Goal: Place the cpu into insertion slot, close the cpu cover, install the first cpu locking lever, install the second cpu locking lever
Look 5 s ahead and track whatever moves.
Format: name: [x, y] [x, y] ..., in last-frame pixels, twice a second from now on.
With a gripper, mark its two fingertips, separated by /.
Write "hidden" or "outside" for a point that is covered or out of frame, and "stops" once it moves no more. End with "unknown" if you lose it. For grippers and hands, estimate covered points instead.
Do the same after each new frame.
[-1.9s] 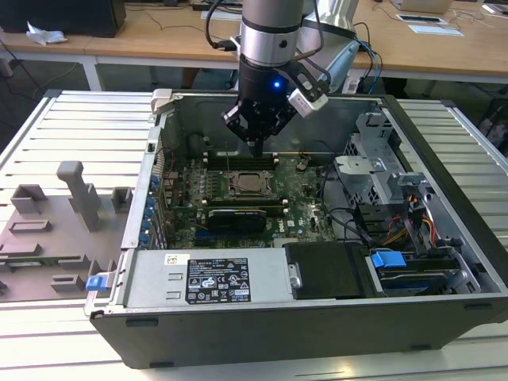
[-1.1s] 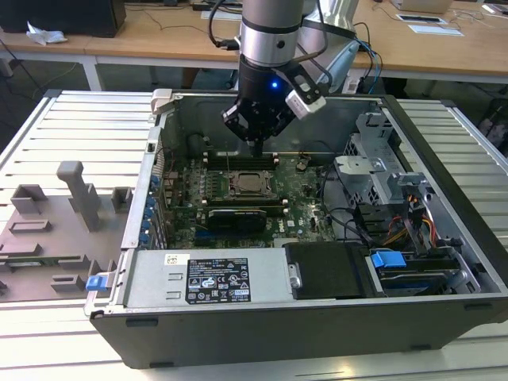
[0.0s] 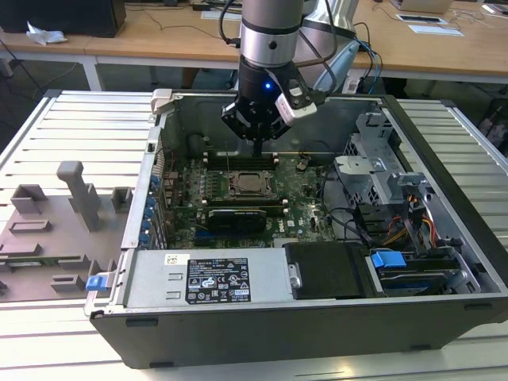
gripper: [257, 156]/[257, 156] [257, 156]/[256, 156] [251, 156]/[251, 156] [244, 156]/[244, 156] [237, 156]/[237, 156] [231, 157]/[231, 157] [223, 156]/[223, 156] stops

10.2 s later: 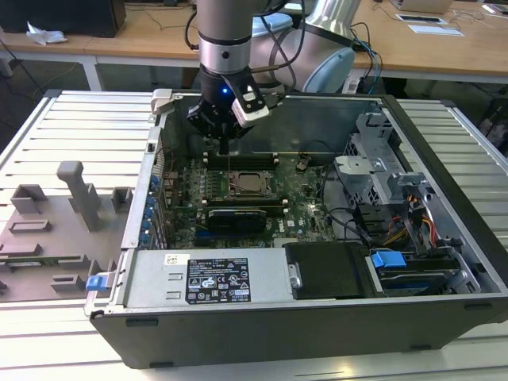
metal CPU locking lever: [229, 162] [241, 164] [245, 165] [245, 165] [245, 165] [245, 165] [246, 166] [247, 169] stops
gripper: [223, 154]/[223, 154] [229, 152]/[229, 152] [233, 152]/[233, 152] [235, 157]/[234, 157] [237, 163]/[237, 163] [239, 165]/[239, 165] [243, 167]/[243, 167] [250, 169]/[249, 169] [254, 170]/[253, 170] stops

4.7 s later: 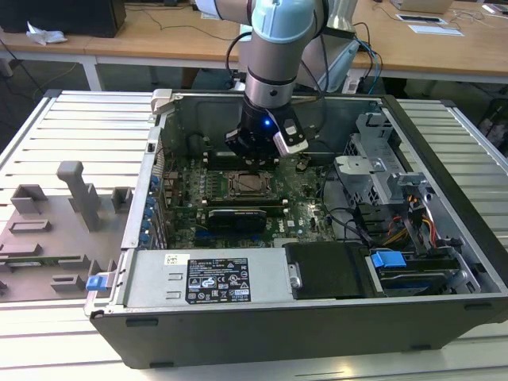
gripper: [254, 172]/[254, 172] [256, 173]/[256, 173] [257, 173]/[256, 173] [257, 171]/[257, 171] [257, 169]/[257, 169] [258, 172]/[257, 172] [258, 184]/[257, 184] [259, 174]/[258, 174] stops

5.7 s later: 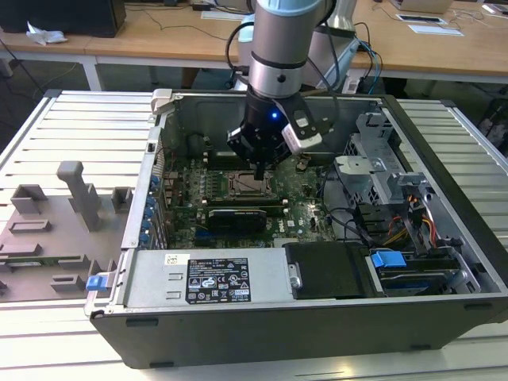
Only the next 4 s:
gripper: [259, 176]/[259, 176] [260, 184]/[259, 184] [259, 187]/[259, 187] [256, 189]/[256, 189] [249, 191]/[249, 191] [244, 198]/[244, 198] [242, 196]/[242, 196] [236, 199]/[236, 199] [230, 199]/[230, 199]

